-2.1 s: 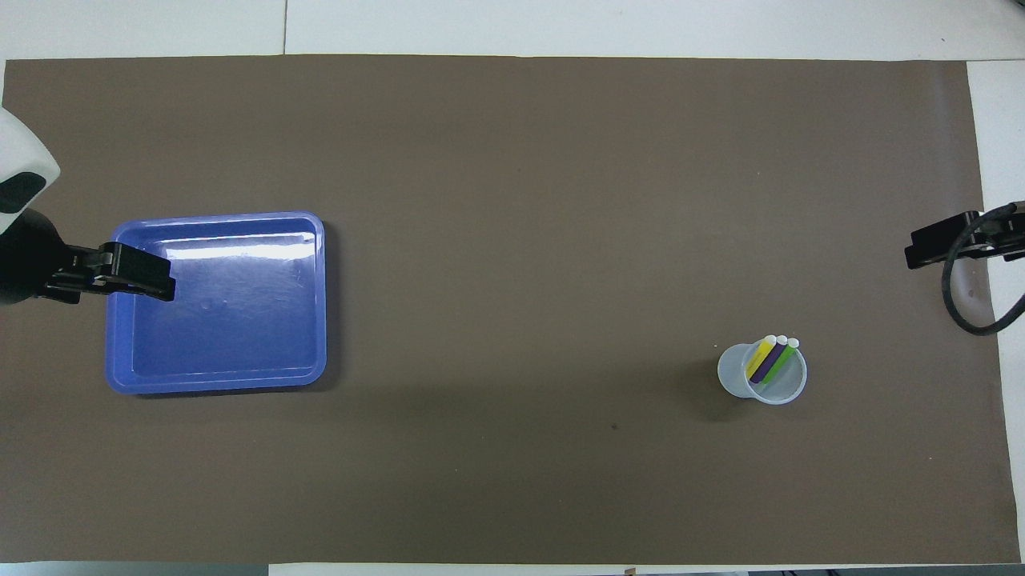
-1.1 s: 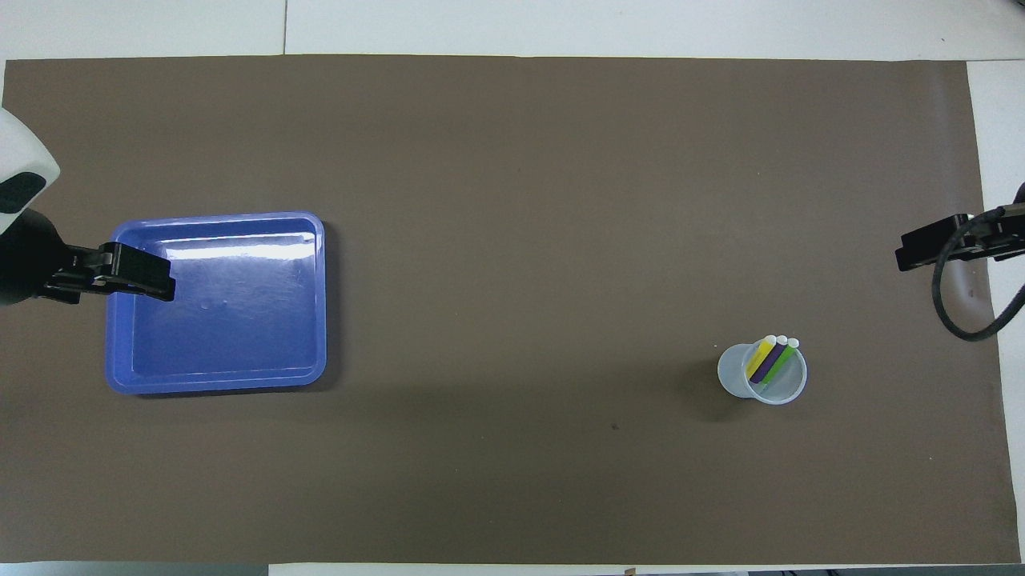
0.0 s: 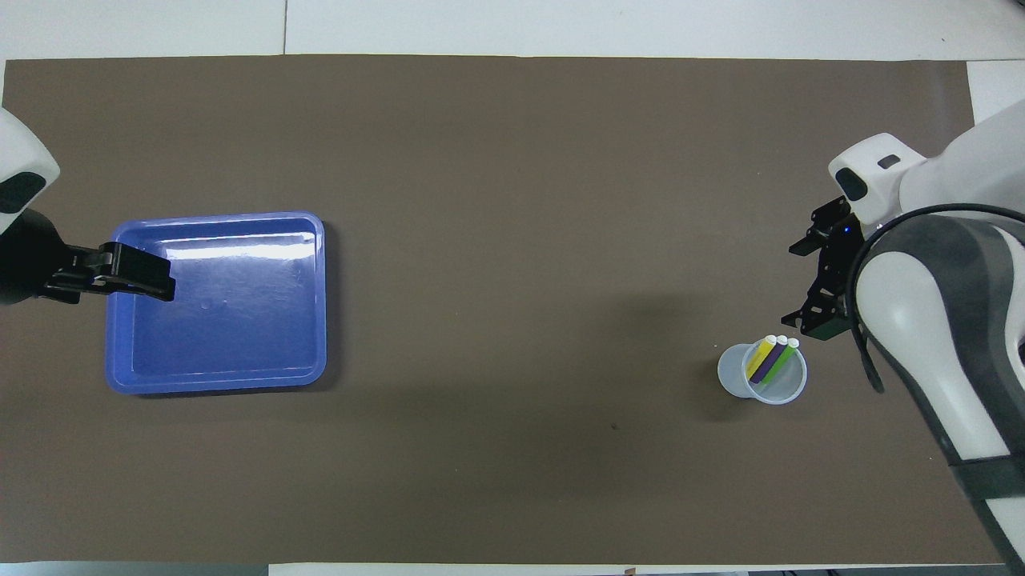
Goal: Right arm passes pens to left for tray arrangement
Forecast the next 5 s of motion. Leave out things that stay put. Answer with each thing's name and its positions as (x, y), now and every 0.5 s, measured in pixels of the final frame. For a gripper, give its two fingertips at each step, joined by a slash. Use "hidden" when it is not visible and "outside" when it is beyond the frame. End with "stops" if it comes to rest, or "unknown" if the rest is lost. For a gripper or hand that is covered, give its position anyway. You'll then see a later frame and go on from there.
yellow pen: (759, 358) (759, 358) (759, 358) (759, 358) (759, 358) (760, 356) (763, 352) (777, 347) (764, 340) (665, 315) (540, 287)
robot's left gripper: (164, 288)/(75, 292) (164, 288)/(75, 292) (164, 288)/(75, 292) (164, 288)/(75, 292) (164, 288)/(75, 292) (164, 288)/(75, 292) (166, 289)/(77, 293) (167, 289)/(78, 294) (228, 253)/(156, 298) (346, 213)/(307, 294) (410, 206)/(402, 296)
robot's right gripper: (784, 260)/(782, 326) (757, 309)/(764, 356) (757, 317)/(768, 363) (767, 320)/(777, 366) (766, 325)/(775, 364) (766, 335)/(771, 357) (768, 339)/(770, 352) (801, 332)/(801, 345) (792, 332)/(786, 343) (709, 307)/(698, 308) (583, 288)/(571, 282)

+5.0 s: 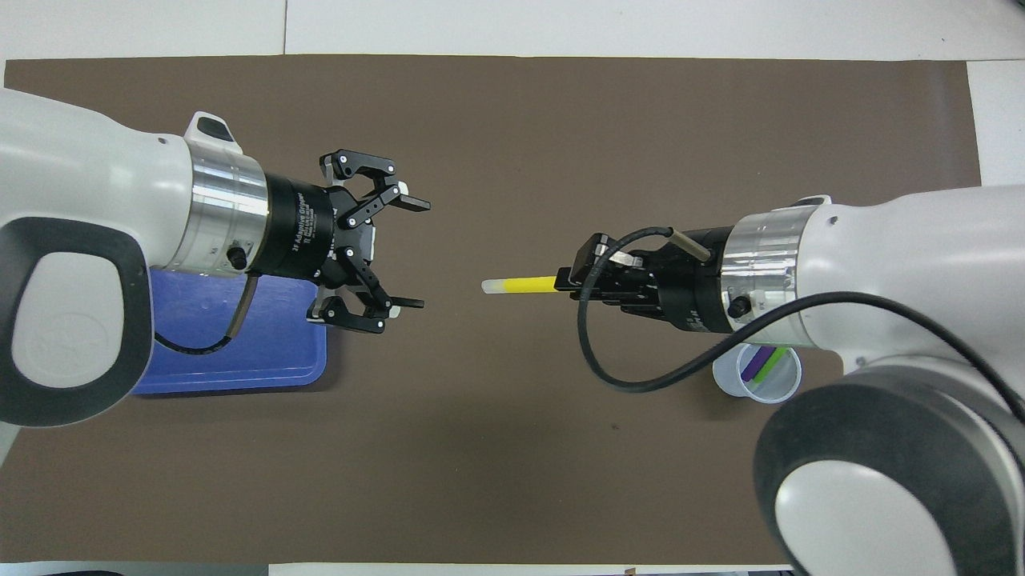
yellow pen: (528, 285) (495, 272) (488, 266) (489, 266) (489, 266) (489, 264) (486, 258) (454, 251) (360, 271) (271, 294) (259, 297)
robot's left gripper: (417, 207)/(410, 296) (473, 213)/(468, 297) (482, 216)/(476, 296) (488, 230)/(484, 286) (490, 241)/(487, 276) (489, 253)/(487, 269) (482, 246)/(481, 262) (448, 239)/(447, 255) (345, 251)/(339, 262) (275, 269)/(265, 273) (263, 279)/(252, 279)
robot's right gripper: (574, 288)/(562, 281) (534, 276)/(523, 267) (535, 275)/(525, 266) (535, 275)/(525, 266) (535, 275)/(525, 266) (538, 269)/(527, 259) (554, 287)/(518, 256) (659, 304)/(593, 293) (743, 303)/(709, 329) (769, 297)/(760, 338) (762, 306)/(757, 344)

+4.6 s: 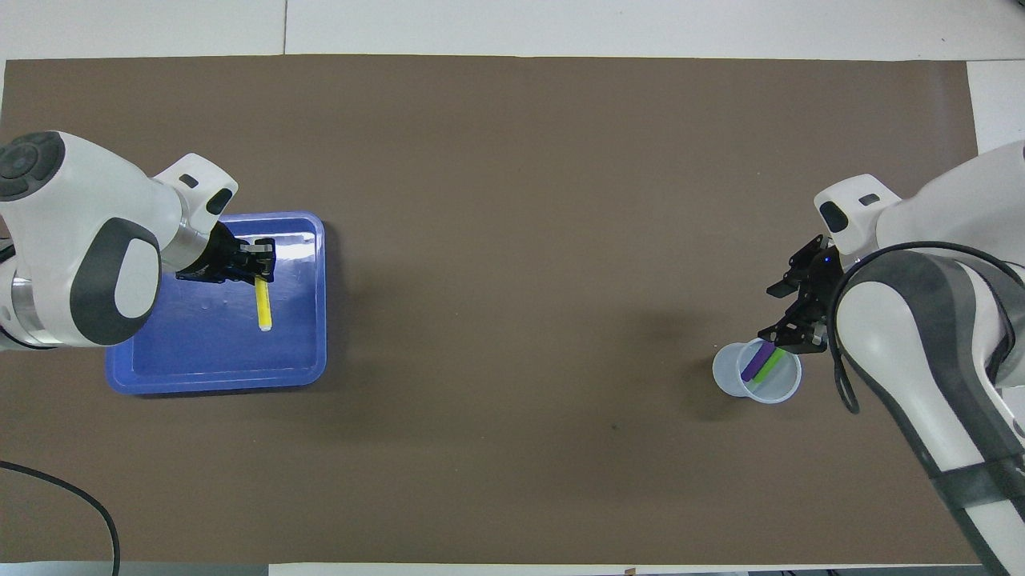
purple pen: (759, 360) (759, 360) (759, 360) (759, 360) (760, 359) (763, 354) (756, 344) (667, 321) (560, 284) (479, 262) (443, 270)
robot's left gripper: (269, 272)/(258, 275) (266, 281)/(254, 281) (273, 289)/(262, 290) (278, 293)/(267, 294) (278, 296)/(267, 297) (287, 293)/(255, 296) (287, 292)/(255, 295) (276, 283)/(243, 287) (289, 244)/(259, 278) (374, 212)/(373, 270) (427, 215)/(434, 284)
robot's right gripper: (773, 294)/(765, 335) (764, 311)/(760, 346) (772, 324)/(769, 351) (771, 327)/(768, 354) (770, 336)/(768, 350) (774, 333)/(773, 345) (778, 316)/(773, 327) (684, 299)/(673, 302) (601, 264)/(589, 259) (529, 254)/(518, 245) (490, 272)/(479, 263)

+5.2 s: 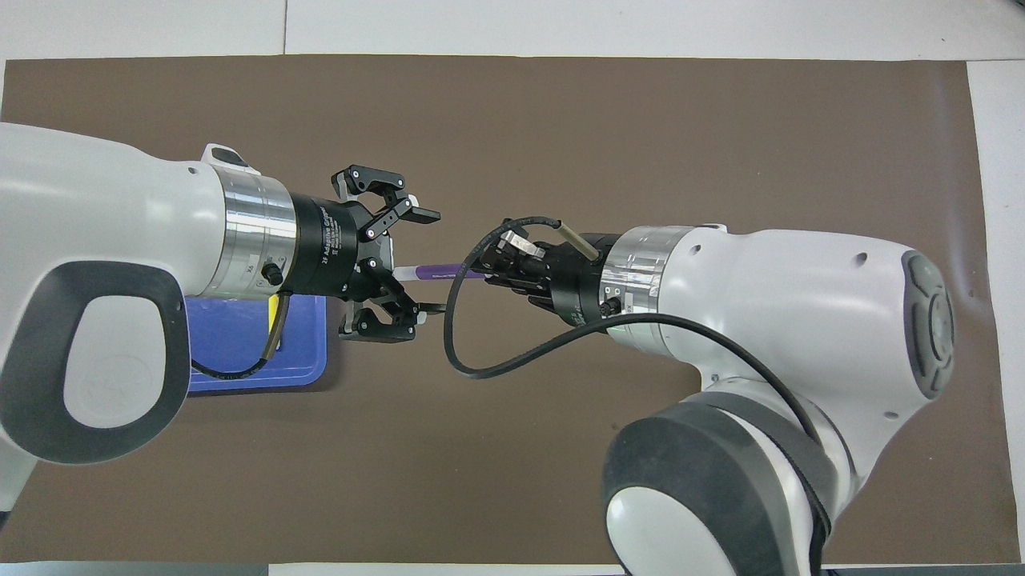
purple pen: (440, 272) (444, 272) (446, 272) (447, 267) (449, 266) (450, 256) (436, 243) (318, 260) (228, 291) (218, 296) (227, 305)
robot's left gripper: (431, 221)/(437, 308) (443, 230)/(454, 313) (444, 228)/(456, 295) (446, 236)/(454, 277) (453, 252)/(456, 270) (445, 243)/(448, 258) (422, 229)/(425, 244) (308, 244)/(304, 258) (226, 277)/(216, 281) (225, 290)/(215, 292) (231, 303)/(221, 305)
robot's right gripper: (491, 273)/(480, 264) (492, 272)/(481, 263) (493, 273)/(482, 264) (494, 274)/(483, 265) (497, 265)/(486, 256) (521, 294)/(484, 264) (671, 324)/(602, 299) (826, 309)/(754, 301) (823, 321)/(762, 320) (799, 332)/(756, 332) (791, 338)/(757, 339)

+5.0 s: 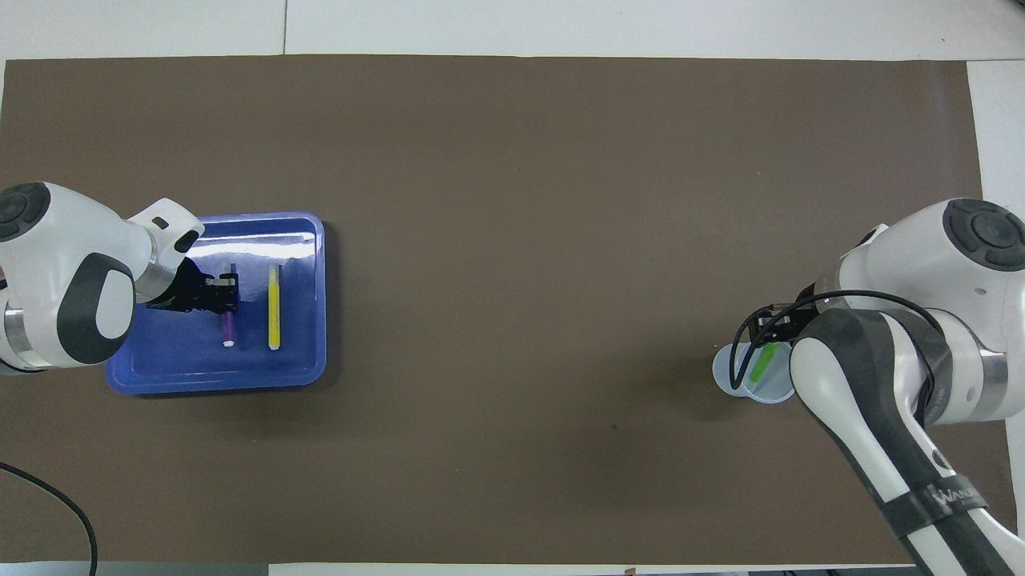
green pen: (764, 362) (764, 362) (764, 362) (761, 356) (746, 330) (610, 296) (514, 259) (457, 266) stops
robot's left gripper: (231, 303)/(221, 305) (233, 303)/(192, 311) (237, 297)/(183, 307) (248, 234)/(196, 269) (316, 194)/(279, 262) (337, 190)/(326, 272) (383, 191)/(384, 275) (451, 222)/(452, 308) (443, 218)/(459, 299) (452, 226)/(471, 303) (454, 230)/(470, 303)
robot's right gripper: (791, 339)/(757, 339) (785, 340)/(763, 340) (782, 343)/(764, 343) (782, 342)/(771, 342) (793, 300)/(780, 301) (650, 273)/(638, 268) (556, 248)/(547, 237) (496, 269)/(487, 258) stops

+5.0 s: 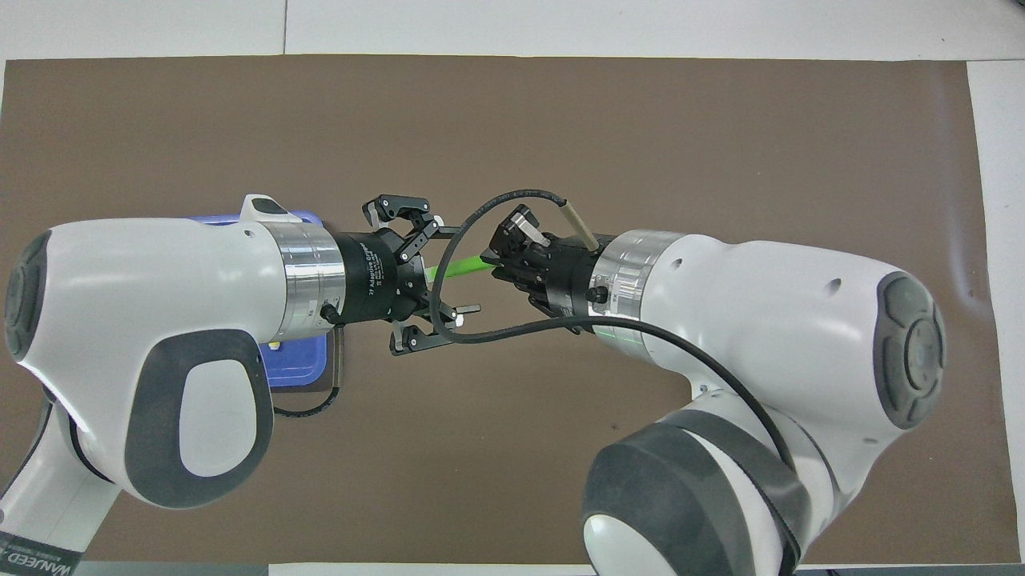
green pen: (458, 267) (460, 267) (461, 267) (461, 263) (400, 248) (265, 270) (205, 280) (181, 286) (170, 295) (170, 301) (181, 305)
robot's left gripper: (454, 229)/(470, 303) (462, 248)/(469, 284) (463, 257)/(465, 271) (458, 254)/(461, 269) (406, 234)/(407, 249) (260, 257)/(254, 268) (197, 280)/(187, 284) (186, 276)/(176, 278) (173, 290)/(162, 292) (177, 302)/(166, 303) (188, 302)/(157, 307)
robot's right gripper: (499, 267)/(491, 255) (501, 266)/(492, 254) (501, 267)/(492, 256) (526, 286)/(492, 240) (697, 286)/(635, 242) (861, 291)/(783, 274) (886, 284)/(807, 273) (915, 282)/(834, 274) (925, 283)/(844, 275) (937, 284)/(856, 275) (936, 285)/(854, 276)

